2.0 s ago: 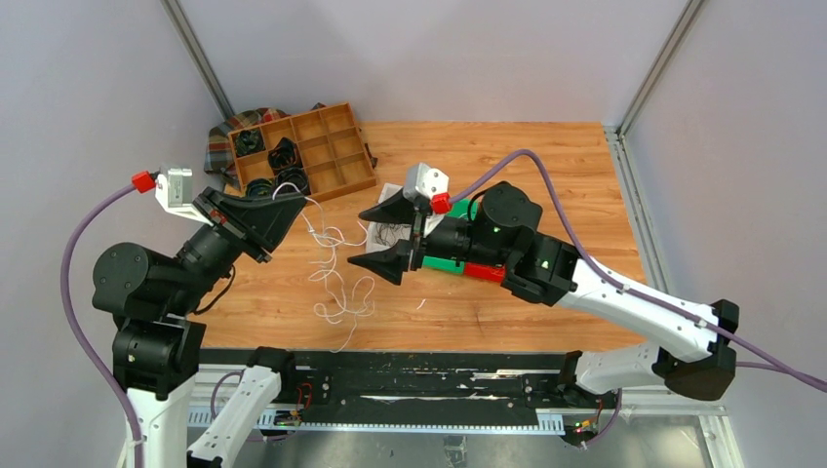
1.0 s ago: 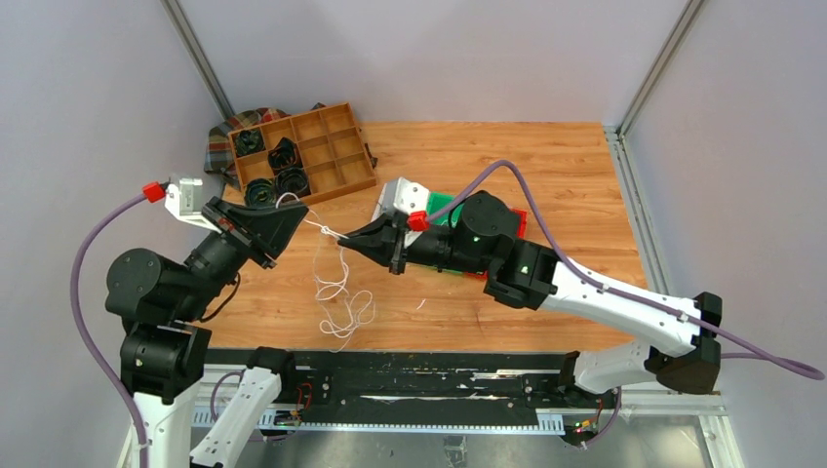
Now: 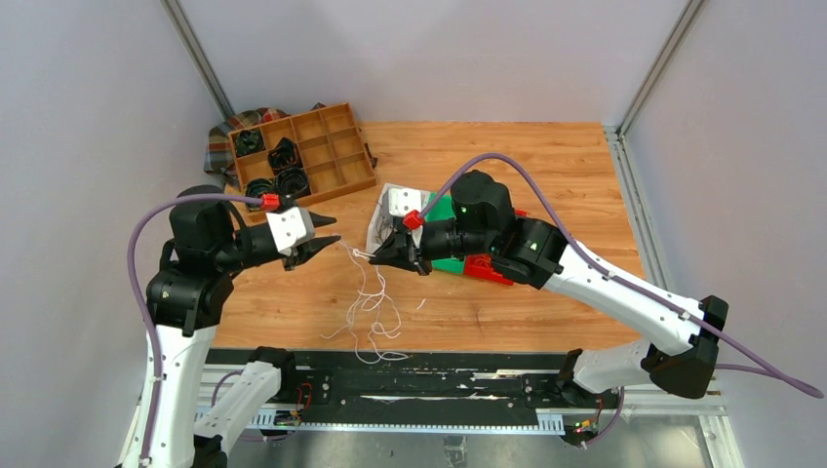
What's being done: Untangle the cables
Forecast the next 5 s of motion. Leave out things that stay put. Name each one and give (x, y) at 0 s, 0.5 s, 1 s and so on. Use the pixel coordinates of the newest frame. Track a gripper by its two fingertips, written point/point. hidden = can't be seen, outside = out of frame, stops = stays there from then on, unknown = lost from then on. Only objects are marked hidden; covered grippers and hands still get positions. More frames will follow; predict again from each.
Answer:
white cable: (370, 299) (367, 300) (363, 298) (358, 297) (355, 298) (353, 300) (351, 303) (352, 301) (365, 284) (373, 282) (372, 282)
robot's left gripper: (336, 222)/(341, 236) (348, 245)/(349, 256) (344, 242)/(344, 242) (341, 246)/(341, 246) (340, 248)/(340, 248) (342, 251)/(342, 251) (345, 255)/(345, 255) (345, 253)/(345, 253) (346, 244)/(346, 244) stops
robot's right gripper: (369, 261)/(369, 260) (366, 263)/(366, 262) (362, 267)/(362, 266) (360, 270)/(360, 262) (362, 267)/(362, 265) (354, 267)/(354, 266) (346, 270)/(346, 269) (345, 268)/(346, 256) (379, 228)/(392, 197) (349, 262)/(353, 235) (346, 251)/(347, 239)

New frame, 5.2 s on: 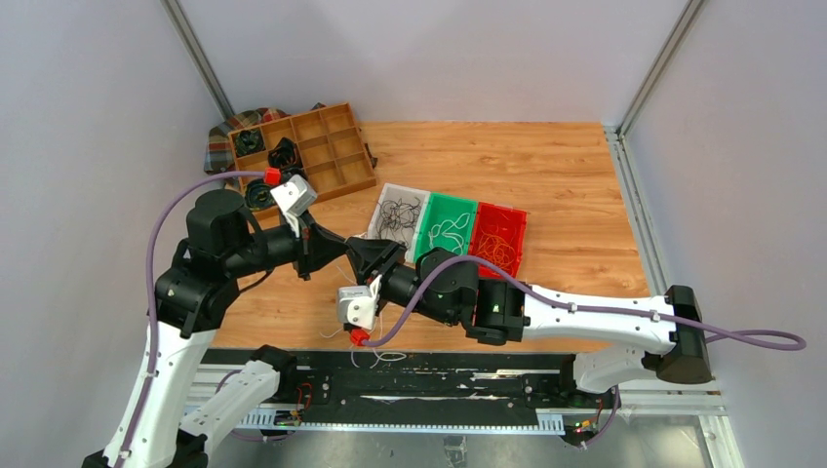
robot's right gripper: (346, 250)/(347, 240) (347, 243)/(348, 238) (349, 240)/(349, 239) (355, 250)/(355, 248) (361, 245)/(361, 244) (373, 236)/(377, 229) (383, 221)/(394, 187) (359, 258)/(358, 229) (361, 237)/(361, 230) (360, 235)/(360, 233) (362, 240)/(363, 239)

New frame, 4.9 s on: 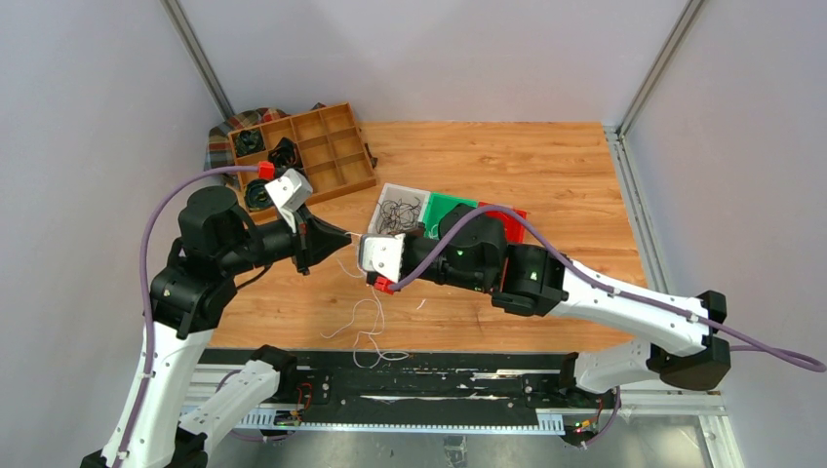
white cable: (370, 268) (370, 265) (382, 259) (374, 244) (368, 238) (363, 236) (361, 237) (358, 237) (362, 239) (387, 205) (416, 165)
white cable: (366, 312) (366, 310) (366, 309) (365, 308) (364, 308) (364, 308) (364, 308) (364, 308) (362, 306) (358, 271) (351, 234)
robot's left gripper: (351, 236)/(351, 236) (351, 236)/(351, 236) (350, 236)/(350, 236) (349, 233)/(349, 233) (347, 231)/(347, 231) (347, 231)/(347, 231) (347, 232)/(347, 232) (346, 233)/(346, 233) (342, 227)/(342, 227) (321, 200)/(321, 200) (292, 144)/(292, 144)
robot's right gripper: (361, 240)/(361, 239) (363, 241)/(363, 239) (381, 237)/(382, 235) (402, 227)/(403, 225) (393, 223)/(406, 191) (365, 242)/(369, 220) (362, 238)/(364, 229) (367, 227)/(367, 226) (392, 223)/(393, 222) (434, 200)/(434, 199) (494, 166)/(495, 165)

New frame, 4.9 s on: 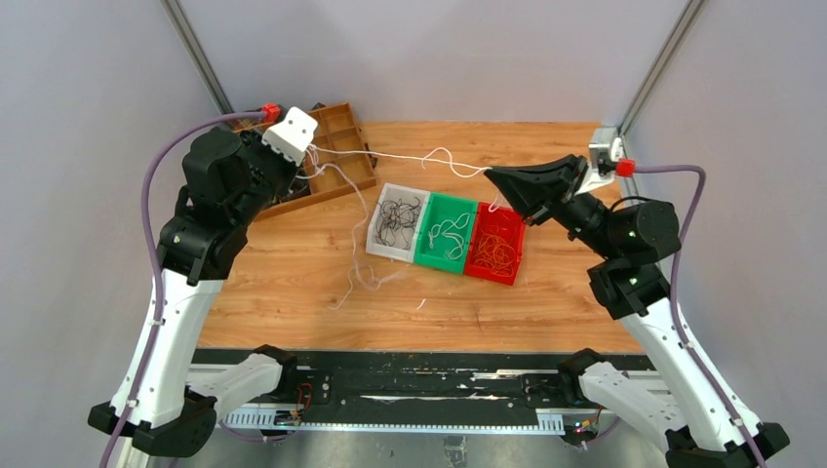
white cable: (413, 165) (446, 160) (532, 170) (476, 167) (457, 195) (450, 217) (448, 227) stops
white cable: (353, 233) (338, 246) (323, 248) (326, 243) (330, 242) (331, 242) (331, 242) (332, 242) (340, 239) (341, 237) (364, 218)
robot's left gripper: (294, 146)/(294, 146) (270, 152)/(270, 152) (258, 180)/(258, 180) (279, 179)/(279, 179) (298, 188)/(298, 188) (302, 190)/(302, 190) (302, 190)/(302, 190) (306, 191)/(306, 191) stops
robot's right gripper: (487, 168)/(488, 167) (523, 157)/(524, 156) (579, 133)/(581, 132) (496, 132)/(497, 132) (466, 153)/(466, 153) (454, 174)/(455, 174) (444, 205)/(449, 202) (436, 190)/(451, 179) (348, 246)/(356, 222) (351, 256)/(352, 254) (363, 208)/(363, 207)

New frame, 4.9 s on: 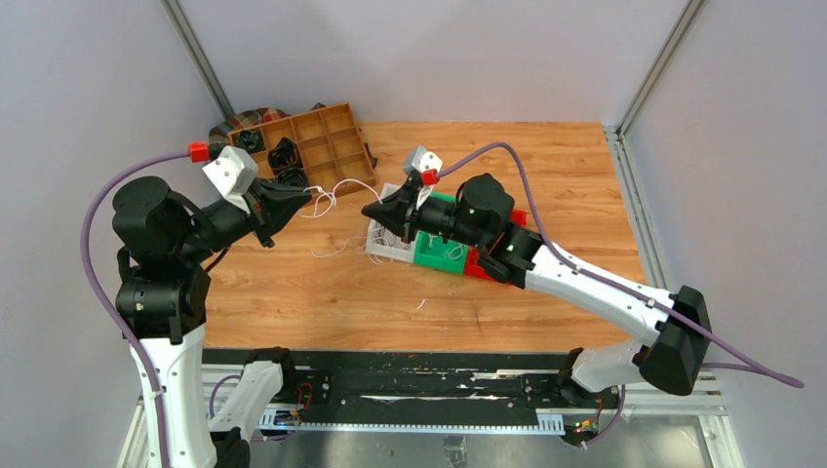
white cable: (354, 221) (415, 201) (445, 145) (448, 112) (446, 136) (448, 188) (452, 216) (456, 230) stops
robot's left gripper: (311, 192)/(311, 192) (305, 181)/(322, 199) (291, 178)/(325, 207) (287, 191)/(322, 218) (284, 197)/(320, 223) (284, 197)/(320, 224) (284, 198)/(320, 226) (284, 199)/(320, 226) (287, 207)/(321, 226) stops
robot's right gripper: (362, 209)/(363, 208) (409, 120)/(409, 119) (448, 64)/(449, 63) (461, 22)/(463, 21) (437, 66)/(437, 65) (433, 125)/(434, 125) (441, 181)/(441, 180) (441, 207)/(444, 206) (443, 179)/(468, 167) (438, 189)/(456, 179) (432, 212)/(454, 199)

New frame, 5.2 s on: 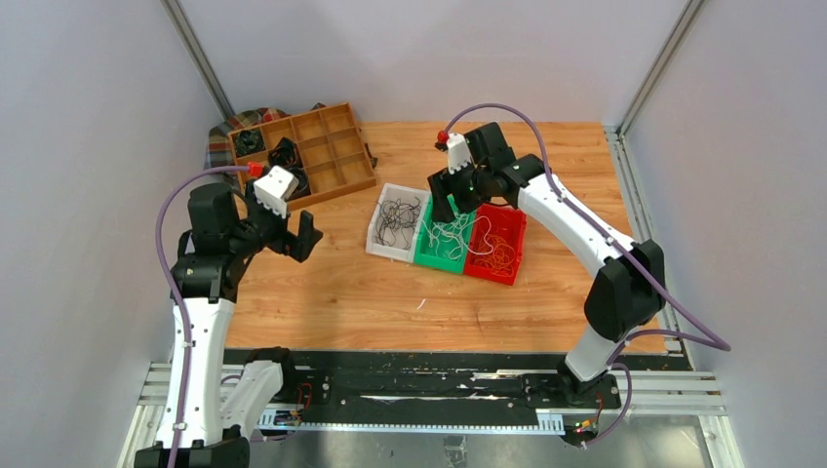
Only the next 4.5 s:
robot's right gripper: (433, 218)/(454, 206) (465, 188)/(488, 182) (469, 193)/(476, 191) (467, 181)/(472, 180) (467, 202)/(480, 202) (469, 196)/(470, 196) (462, 193)/(463, 193) (458, 193)/(459, 193) (441, 203)/(450, 200) (494, 176)/(528, 170)

